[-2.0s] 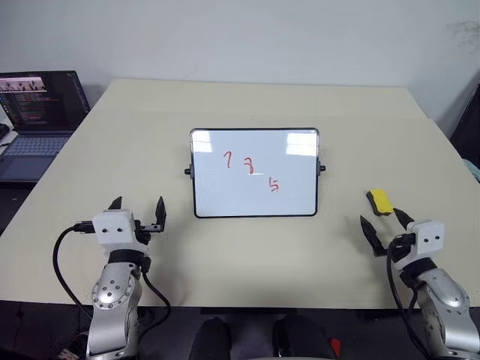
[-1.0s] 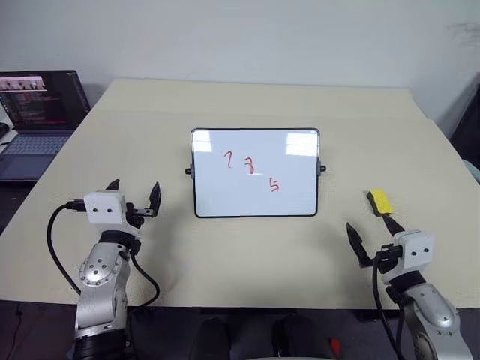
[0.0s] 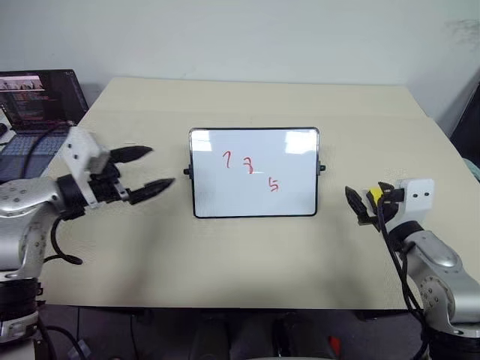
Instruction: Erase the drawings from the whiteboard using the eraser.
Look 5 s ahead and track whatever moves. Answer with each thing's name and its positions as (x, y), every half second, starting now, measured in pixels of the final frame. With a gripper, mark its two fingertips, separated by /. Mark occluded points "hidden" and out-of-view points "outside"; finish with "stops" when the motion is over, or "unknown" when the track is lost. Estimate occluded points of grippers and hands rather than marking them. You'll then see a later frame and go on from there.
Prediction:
yellow and black eraser: (379, 202) (379, 202) (379, 202) (379, 200) (383, 199) (383, 198) (319, 190) (260, 162) (225, 145) (219, 154) (224, 166)
left gripper: (153, 149)/(175, 178) (229, 160)/(243, 193) (279, 165)/(288, 201) (277, 166)/(287, 202) (275, 166)/(284, 202) (260, 161)/(273, 193) (183, 160)/(209, 183) (165, 158)/(193, 177) (170, 166)/(197, 186) (174, 166)/(199, 188) (176, 164)/(201, 186)
right gripper: (346, 186)/(378, 182) (353, 187)/(381, 184) (358, 186)/(382, 184) (360, 191)/(381, 187) (370, 191)/(387, 186) (369, 191)/(386, 185) (305, 186)/(319, 178) (245, 162)/(258, 149) (214, 148)/(224, 133) (211, 158)/(218, 143) (216, 171)/(221, 156)

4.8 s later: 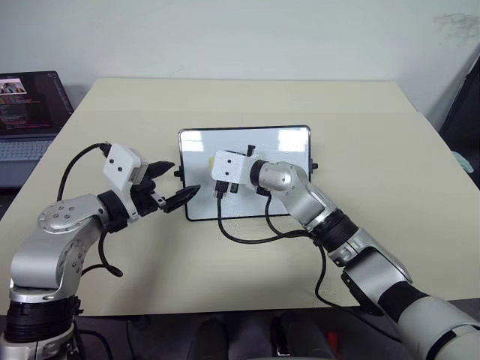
right gripper: (214, 171)/(219, 155) (218, 172)/(223, 156) (218, 164)/(223, 148) (217, 156)/(223, 141) (219, 162)/(225, 147) (220, 171)/(226, 156) (218, 167)/(224, 151) (213, 159)/(220, 144) (213, 168)/(219, 152) (218, 165)/(225, 149) (219, 163)/(225, 148)

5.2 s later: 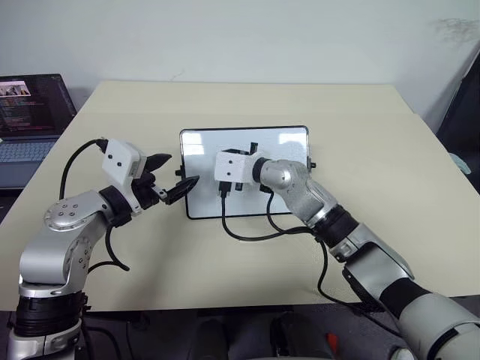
yellow and black eraser: hidden hidden hidden (285, 190) (269, 175) (254, 160) (244, 162) (247, 159) (251, 157) (253, 160) (251, 156)
left gripper: (172, 155)/(199, 176) (174, 157)/(202, 177) (177, 158)/(204, 178) (180, 161)/(208, 179) (183, 164)/(211, 184) (187, 168)/(213, 188) stops
right gripper: (217, 166)/(223, 151) (233, 172)/(241, 157) (248, 179)/(259, 164) (267, 191)/(279, 177) (254, 177)/(265, 163) (241, 164)/(250, 148) (234, 166)/(241, 150) (237, 163)/(243, 148) (240, 161)/(245, 145) (243, 164)/(247, 149) (240, 160)/(244, 144)

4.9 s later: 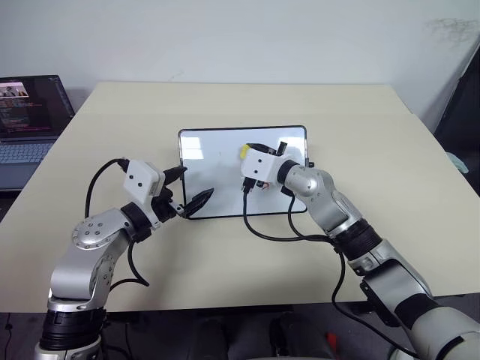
yellow and black eraser: (253, 156) (243, 157) (232, 161) (224, 174) (226, 162) (245, 165) (280, 178) (295, 202) (279, 182) (278, 180) (272, 192)
left gripper: (187, 167)/(214, 188) (187, 168)/(214, 188) (187, 168)/(214, 188) (187, 168)/(214, 188) (187, 168)/(214, 188) (193, 170)/(219, 191) (208, 175)/(231, 197) (227, 185)/(247, 212) (223, 187)/(243, 213) stops
right gripper: (242, 160)/(246, 144) (233, 162)/(237, 146) (222, 166)/(226, 150) (214, 180)/(216, 164) (217, 167)/(219, 151) (232, 169)/(237, 153) (262, 177)/(274, 164) (279, 202)/(290, 189) (265, 183)/(274, 168) (266, 182)/(274, 167) (261, 195)/(266, 180)

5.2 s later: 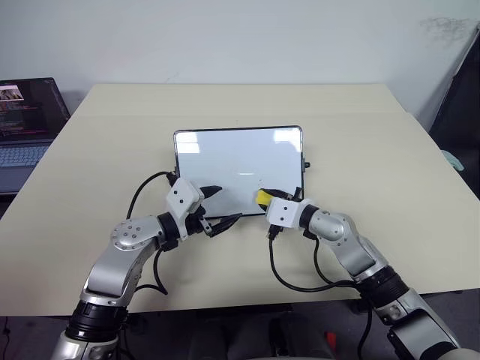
yellow and black eraser: (269, 201) (270, 187) (270, 198) (269, 191) (271, 179) (296, 162) (363, 191) (359, 210) stops
left gripper: (223, 187)/(243, 214) (222, 187)/(242, 213) (222, 187)/(243, 213) (222, 188)/(242, 213) (222, 187)/(242, 213) (228, 183)/(247, 211) (281, 187)/(289, 227) (301, 202)/(304, 241) (285, 183)/(296, 220) (244, 167)/(266, 194) (160, 188)/(196, 192)
right gripper: (258, 204)/(261, 189) (262, 192)/(265, 176) (260, 202)/(262, 187) (259, 196)/(261, 180) (259, 184)/(262, 168) (285, 164)/(296, 150) (351, 189)/(369, 183) (346, 204)/(365, 198) (345, 190)/(372, 185) (348, 184)/(382, 180) (355, 208)/(390, 201)

